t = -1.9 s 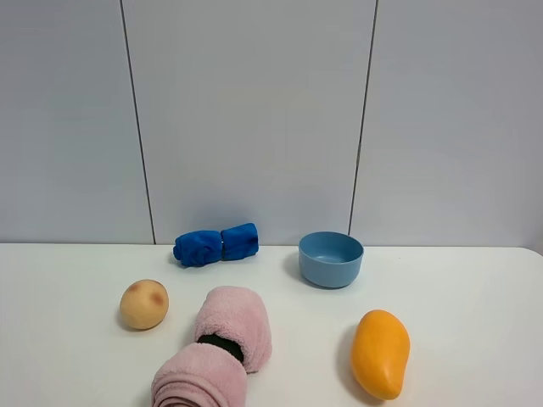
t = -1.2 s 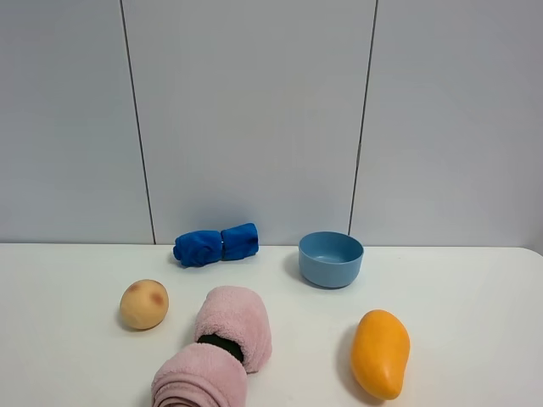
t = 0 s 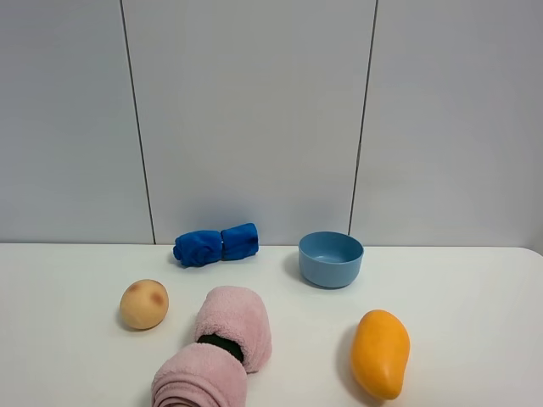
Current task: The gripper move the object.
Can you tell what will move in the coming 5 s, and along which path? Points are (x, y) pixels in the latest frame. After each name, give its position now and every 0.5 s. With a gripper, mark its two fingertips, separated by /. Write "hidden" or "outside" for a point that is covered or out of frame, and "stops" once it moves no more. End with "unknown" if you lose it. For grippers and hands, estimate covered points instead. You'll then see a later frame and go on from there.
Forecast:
orange mango: (380, 354) (380, 354) (380, 354) (380, 354) (380, 354) (380, 354) (380, 354) (379, 353) (378, 353) (376, 349) (372, 319)
black robot gripper: outside outside outside (508, 146)/(541, 153) (399, 240)/(481, 246) (367, 261)/(472, 282) (354, 295)/(452, 315) (346, 322)/(433, 339) (347, 333)/(419, 348) (347, 341)/(406, 353) (342, 312)/(403, 322)

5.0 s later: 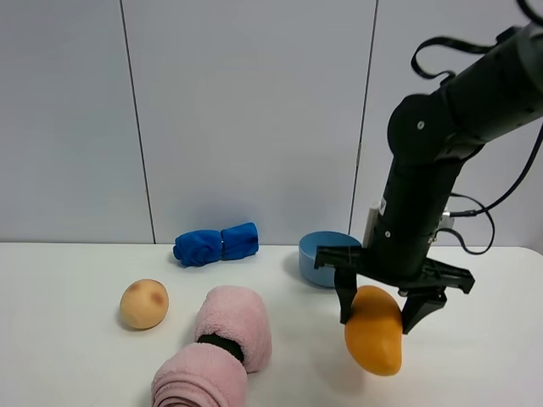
orange mango: (373, 330) (355, 206) (289, 218) (264, 238) (253, 258) (249, 271) (243, 278) (239, 273) stops
black robot gripper: (344, 322)/(405, 332) (325, 202)/(380, 205) (265, 222)/(304, 207) (247, 248)/(278, 227) (240, 272)/(267, 248) (237, 284)/(264, 258) (232, 287)/(262, 259) (228, 215)/(268, 191) outside outside outside

